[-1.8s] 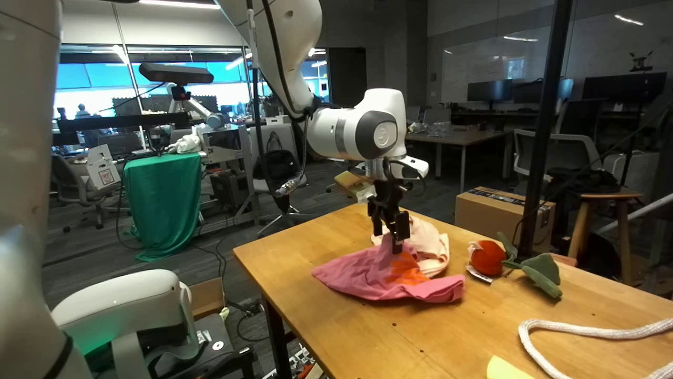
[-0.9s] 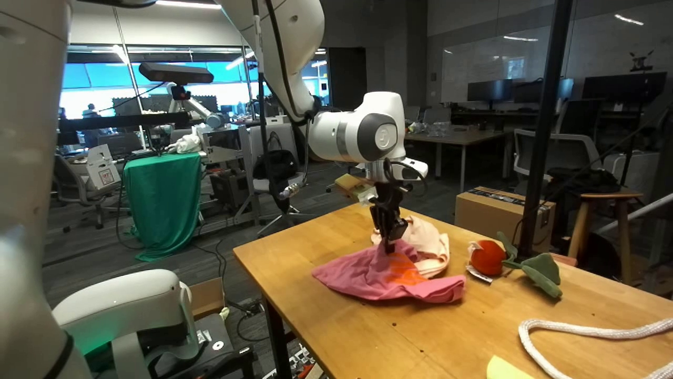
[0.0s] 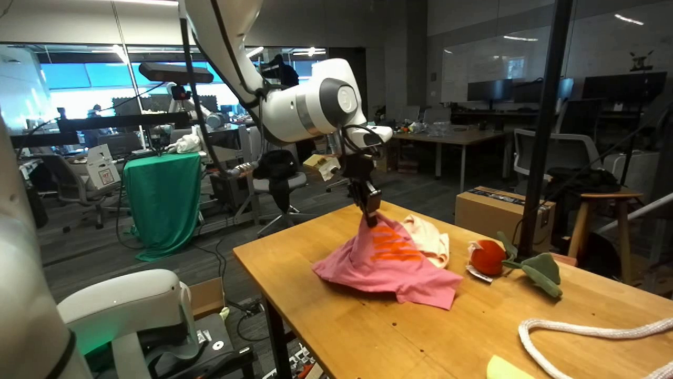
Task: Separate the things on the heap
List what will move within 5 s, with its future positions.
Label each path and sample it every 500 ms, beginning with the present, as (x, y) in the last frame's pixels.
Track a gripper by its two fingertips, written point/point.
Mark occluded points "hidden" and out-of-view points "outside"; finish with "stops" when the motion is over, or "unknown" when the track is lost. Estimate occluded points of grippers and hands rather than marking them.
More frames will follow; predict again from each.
pink cloth with orange print: (383, 263) (356, 259) (322, 260) (313, 252) (305, 244) (298, 241) (296, 240) (292, 245) stops
gripper: (374, 224)/(372, 224) (344, 220)/(343, 219) (313, 223)/(312, 221) (302, 219)/(300, 217) (301, 211)/(299, 209) (291, 207)/(289, 205) (294, 208)/(292, 206) (301, 213)/(289, 203) (337, 227)/(314, 210) (378, 232)/(356, 217) (411, 233)/(391, 220)

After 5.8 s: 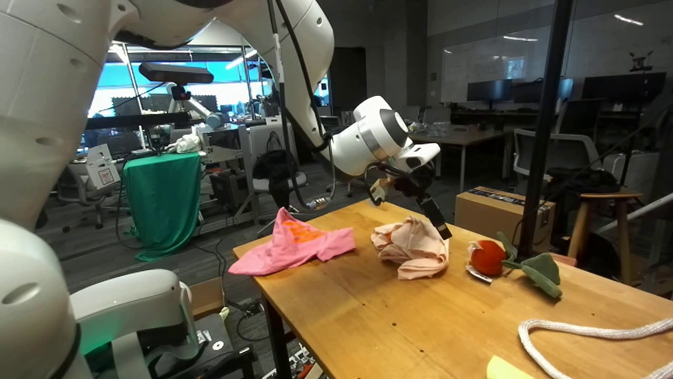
gripper: (448, 236)/(439, 224) (452, 241)/(445, 229) (467, 244)/(459, 232) (484, 246)/(473, 236) (500, 241)/(483, 231) (506, 241)/(486, 230) (508, 248)/(487, 236) (516, 257)/(494, 245) (515, 260)/(493, 248) (510, 264)/(497, 256) (505, 261)/(502, 259)

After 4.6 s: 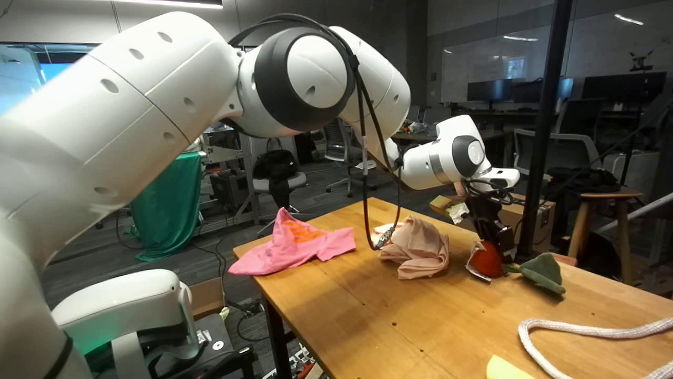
red plush radish with green leaves: (513, 265) (513, 265) (515, 260) (514, 251) (499, 251) (474, 256) (439, 262) (407, 269) (397, 275) (388, 284) (383, 301)
gripper: (509, 264)/(498, 257) (505, 261)/(502, 259) (510, 253)/(508, 251) (511, 240)/(509, 239) (499, 237)/(496, 236) (473, 246)/(471, 245) (438, 246)/(436, 245) (407, 259)/(405, 257) (394, 265)/(392, 264) (385, 271)/(383, 270) (387, 275)/(377, 270)

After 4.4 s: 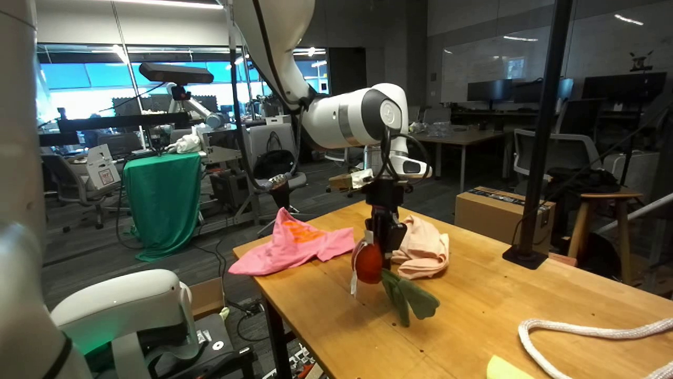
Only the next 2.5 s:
red plush radish with green leaves: (389, 280) (384, 298) (378, 316) stops
gripper: (386, 270)/(383, 269) (386, 275)/(378, 271) (393, 273)/(372, 264) (400, 262)/(374, 253) (401, 236)/(367, 229) (396, 218)/(360, 207)

